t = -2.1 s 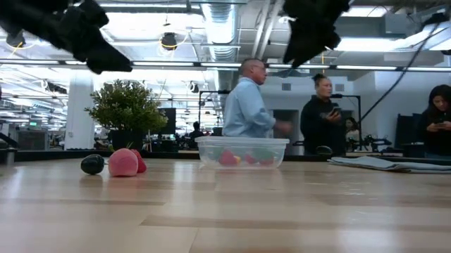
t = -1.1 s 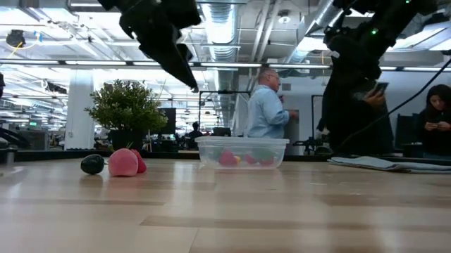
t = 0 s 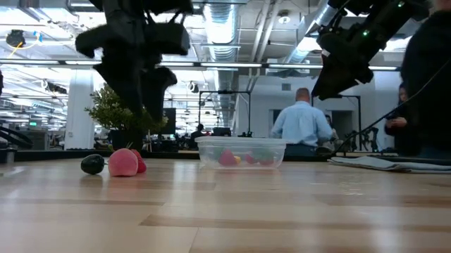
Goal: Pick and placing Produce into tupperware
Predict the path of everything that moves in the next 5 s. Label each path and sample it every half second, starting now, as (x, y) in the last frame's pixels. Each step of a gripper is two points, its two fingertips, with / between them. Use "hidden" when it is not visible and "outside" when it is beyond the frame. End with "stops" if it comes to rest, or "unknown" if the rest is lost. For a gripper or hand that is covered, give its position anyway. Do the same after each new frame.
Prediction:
pink peach: (123, 163) (123, 163) (163, 171) (240, 181) (261, 183) stops
red strawberry: (133, 162) (133, 162) (133, 162) (133, 162) (133, 162) (133, 162) (134, 162) (156, 154) (193, 141) (229, 128) (238, 135)
robot's left gripper: (157, 122)/(137, 117) (147, 148)/(126, 145) (142, 156)/(122, 154) (140, 160)/(119, 158) (141, 168)/(121, 164) (135, 168)/(122, 166) (136, 167)/(128, 166) (136, 156)/(130, 154) (210, 107)/(209, 104) (232, 124)/(233, 123) (239, 142)/(239, 142)

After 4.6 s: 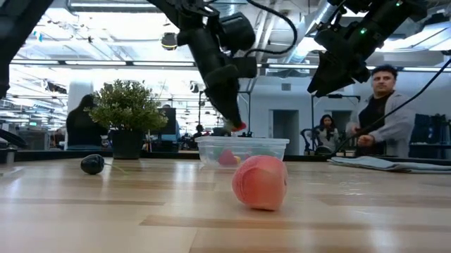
red strawberry: (236, 125) (238, 137) (240, 149) (243, 156) stops
robot's left gripper: (237, 127)/(238, 127) (239, 141)/(240, 141) (243, 139)/(244, 139) (243, 132)/(244, 132) (236, 45)/(239, 37) (231, 15)/(233, 1) outside outside (136, 0)/outside (128, 17)/outside (123, 27)/(102, 1)
robot's right gripper: (308, 92)/(316, 96) (308, 92)/(316, 97) (308, 92)/(316, 97) (308, 92)/(316, 97) (307, 86)/(312, 92) (299, 53)/(299, 64) outside/(277, 17) outside/(253, 15) (281, 43)/(277, 76) (281, 56)/(265, 96) (275, 168)/(258, 170)

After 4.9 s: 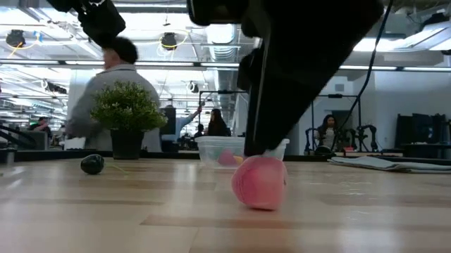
pink peach: (259, 183) (225, 181) (190, 180) (189, 180) (188, 180) (185, 179) (185, 179) (195, 134) (206, 78) (226, 90) (231, 131)
robot's left gripper: (123, 27)/(102, 1) (123, 27)/(102, 0) (123, 32)/(104, 7) (123, 32)/(104, 7) (123, 32)/(104, 7) (120, 38)/(101, 14) stops
robot's right gripper: (271, 154)/(255, 161) (261, 191)/(249, 183) (274, 218)/(257, 202) (230, 201)/(225, 192) (187, 194)/(195, 185) (179, 203)/(187, 191) (178, 202)/(185, 190) (182, 199)/(186, 192) (202, 97)/(206, 103) (225, 89)/(231, 91) (220, 136)/(227, 136)

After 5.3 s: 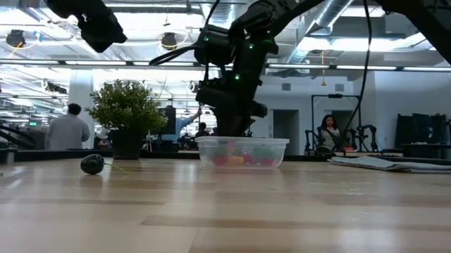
pink peach: (230, 146) (230, 149) (214, 155) stops
dark cherry with green stem: (92, 164) (92, 164) (92, 164) (92, 164) (92, 164) (92, 164) (92, 164) (92, 164) (93, 164) (95, 164) (113, 160)
robot's left gripper: (124, 40)/(108, 16) (126, 41)/(111, 18) (126, 41)/(111, 18) (125, 42)/(109, 20) (129, 51)/(117, 32) (120, 109)/(102, 102) (109, 152)/(91, 151) (97, 162)/(81, 162) (96, 177)/(81, 180) (96, 178)/(86, 181) (115, 167)/(110, 169)
robot's right gripper: (221, 147)/(228, 146) (220, 146)/(228, 146) (223, 145)/(233, 144) (228, 54)/(236, 61) outside/(296, 9) (322, 34)/(328, 47) (322, 44)/(328, 56) stops

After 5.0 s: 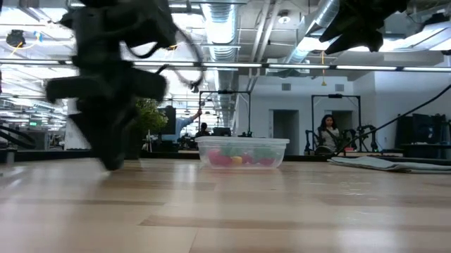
dark cherry with green stem: (113, 160) (197, 109) (224, 98) (237, 114) (239, 134) (240, 140) (245, 148) (254, 160) stops
robot's left gripper: (115, 167)/(110, 169) (197, 116)/(196, 115) (230, 93)/(232, 91) (238, 117)/(240, 116) (237, 141)/(239, 141) (238, 140)/(241, 140) (239, 134)/(242, 133) (219, 57)/(217, 50) (156, 17)/outside (84, 29)/(56, 8) (15, 103)/outside

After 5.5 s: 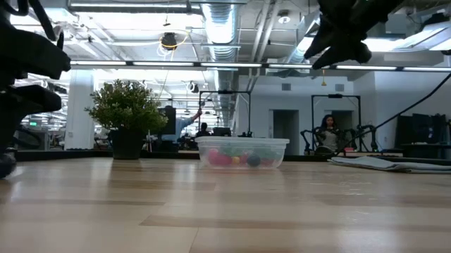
dark round fruit: (2, 166) (8, 169) (7, 169) (7, 169) (7, 169) (7, 169) (6, 169) (6, 169) (17, 168) (69, 136) (118, 105)
robot's left gripper: outside (11, 157)/outside (18, 152)/outside (34, 151)/outside (33, 151)/outside (30, 166)/outside (26, 168)/outside (28, 177)/outside (18, 179)/outside (35, 158)/(21, 154) (150, 100)/(148, 94)

